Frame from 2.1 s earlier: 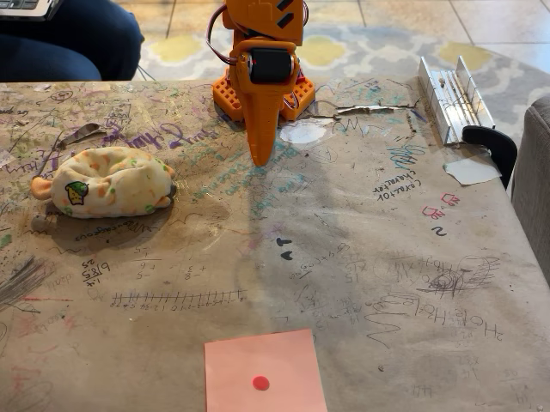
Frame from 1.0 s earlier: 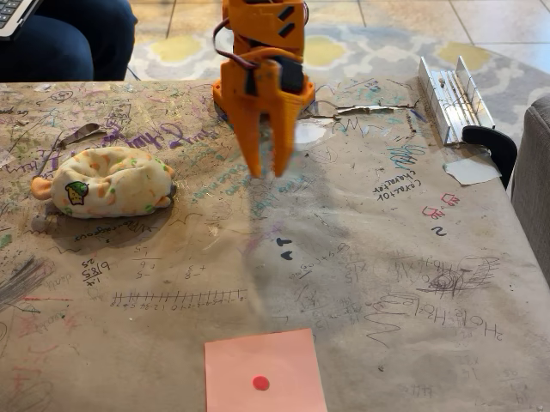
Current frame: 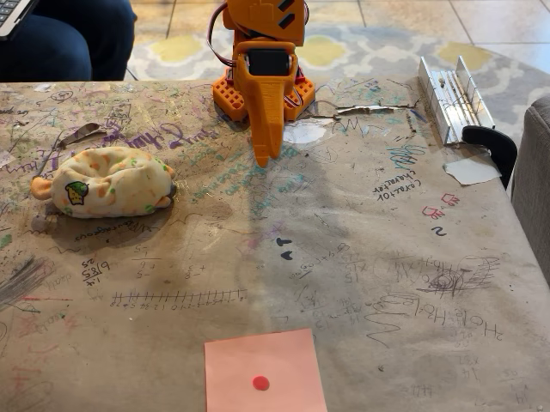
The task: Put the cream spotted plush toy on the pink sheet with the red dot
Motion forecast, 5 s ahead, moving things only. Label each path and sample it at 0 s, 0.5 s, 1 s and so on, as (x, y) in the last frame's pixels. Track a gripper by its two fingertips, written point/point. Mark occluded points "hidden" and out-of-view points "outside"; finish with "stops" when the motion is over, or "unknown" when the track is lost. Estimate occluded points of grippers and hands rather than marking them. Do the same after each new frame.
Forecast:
cream spotted plush toy: (108, 182) (108, 182) (108, 182) (108, 182) (107, 178) (105, 172) (121, 149) (174, 106) hidden (240, 256) (235, 269)
orange robot gripper: (262, 167)/(274, 158) (241, 148)/(256, 123) (143, 152)/(161, 126) (99, 181)/(122, 144) (98, 196)/(115, 156) (98, 188)/(110, 159) (113, 163)/(123, 143) (165, 115)/(174, 100) outside (240, 104)/(276, 76) (233, 192)/(252, 162)

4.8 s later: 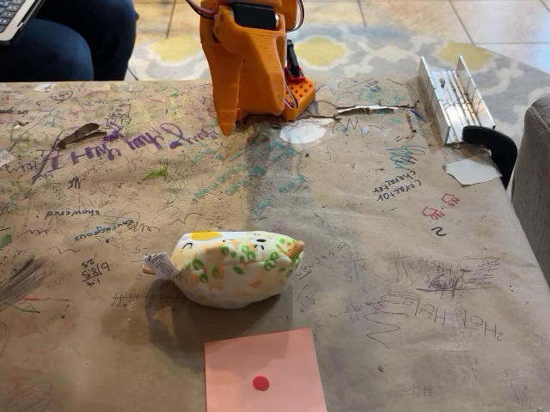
cream spotted plush toy: (235, 269) (235, 269) (235, 269) hidden hidden hidden (229, 274) (229, 274) (225, 278) (219, 258) (217, 194)
orange robot gripper: (227, 136)/(278, 114) (242, 276)/(215, 233) (226, 311)/(209, 253) outside outside outside (155, 38)/(174, 3) (212, 195)/(197, 149) (227, 287)/(207, 244) (212, 262)/(208, 243) (212, 192)/(211, 176)

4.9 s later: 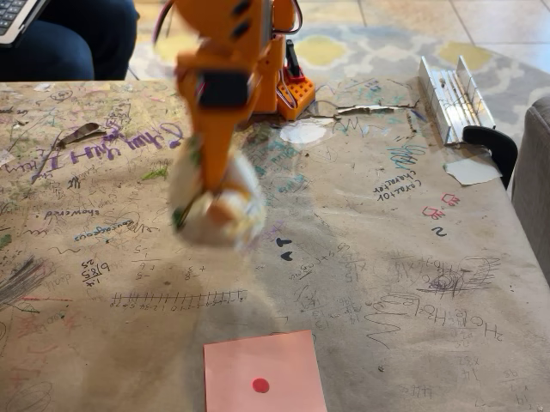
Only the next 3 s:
cream spotted plush toy: (217, 194) hidden hidden hidden (282, 342) stops
orange robot gripper: (212, 192)/(211, 176) outside outside outside (224, 168)/(290, 137) (244, 163)/(275, 145) (255, 161)/(266, 150)

